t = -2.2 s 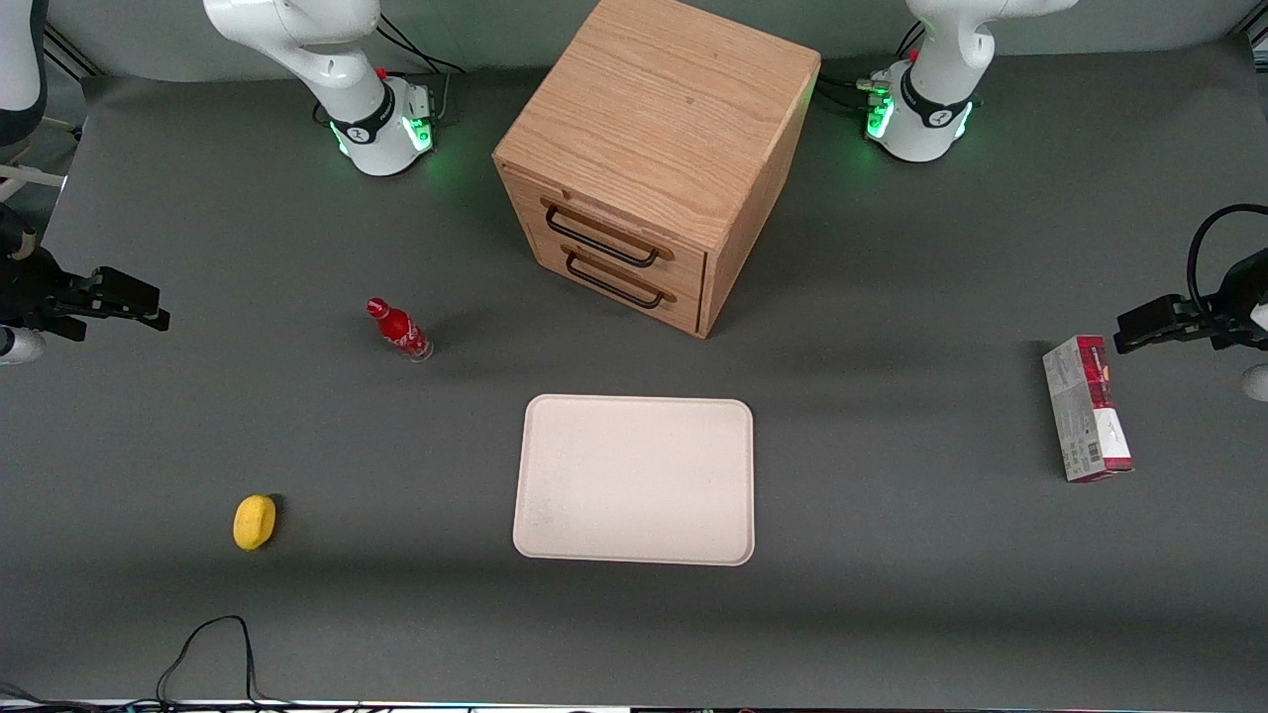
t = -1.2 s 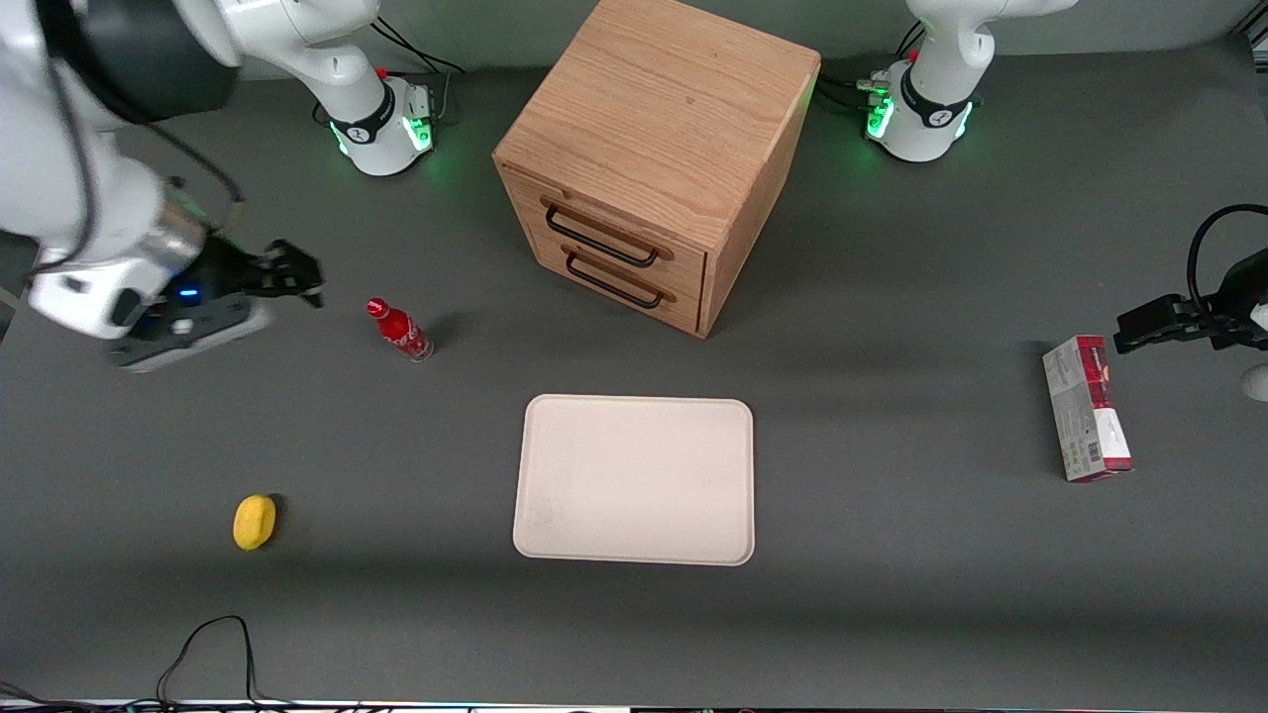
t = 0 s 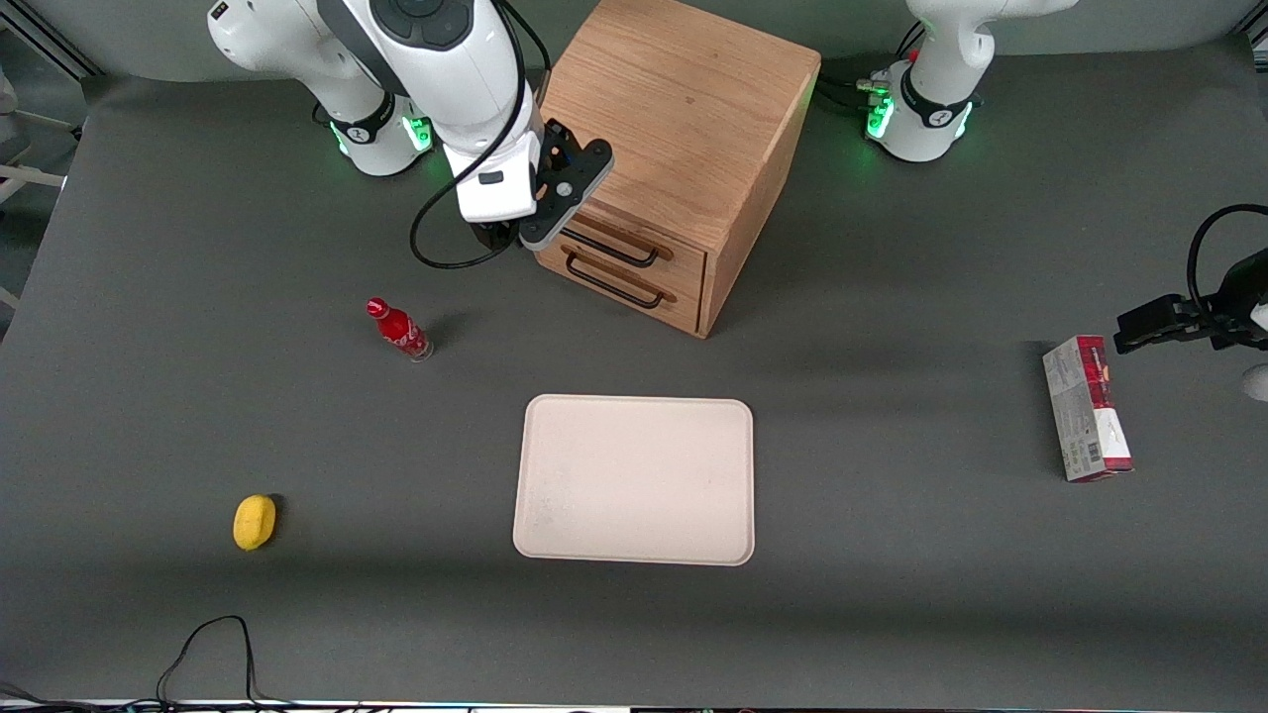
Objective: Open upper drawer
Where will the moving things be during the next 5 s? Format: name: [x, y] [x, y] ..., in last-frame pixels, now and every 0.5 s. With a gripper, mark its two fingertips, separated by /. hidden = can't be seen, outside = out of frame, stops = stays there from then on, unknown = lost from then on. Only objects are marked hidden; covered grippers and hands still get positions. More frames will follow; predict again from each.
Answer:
wooden upper drawer with black handle: [636, 172] [636, 172] [636, 172] [636, 172] [636, 172] [634, 174] [630, 182] [630, 184] [630, 183] [629, 185] [620, 201]
gripper: [517, 239]/[563, 186] [530, 242]/[570, 183] [545, 270]/[584, 216] [552, 277]/[589, 225] [553, 289]/[589, 238] [555, 292]/[590, 242] [554, 298]/[590, 249] [554, 294]/[587, 242] [555, 295]/[587, 243] [555, 303]/[587, 252] [548, 325]/[582, 275]

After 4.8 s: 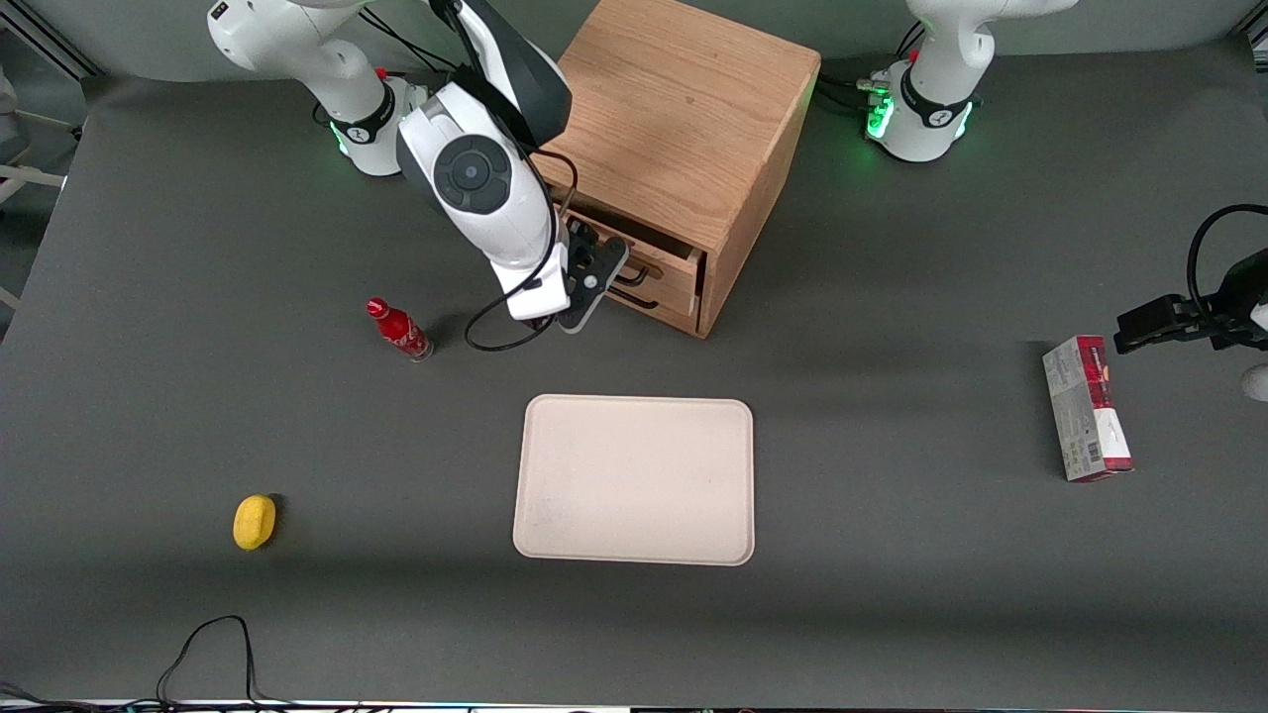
wooden upper drawer with black handle: [626, 190] [608, 220] [596, 243] [582, 267] [572, 285] [561, 304] stops
gripper: [552, 314]/[585, 263] [534, 348]/[569, 297] [516, 372]/[553, 322] [499, 396]/[537, 346] [482, 416]/[522, 366] [464, 431]/[506, 382] [457, 431]/[500, 379] [377, 411]/[430, 353] [246, 357]/[324, 313] [142, 321]/[221, 301] [104, 314]/[182, 304]

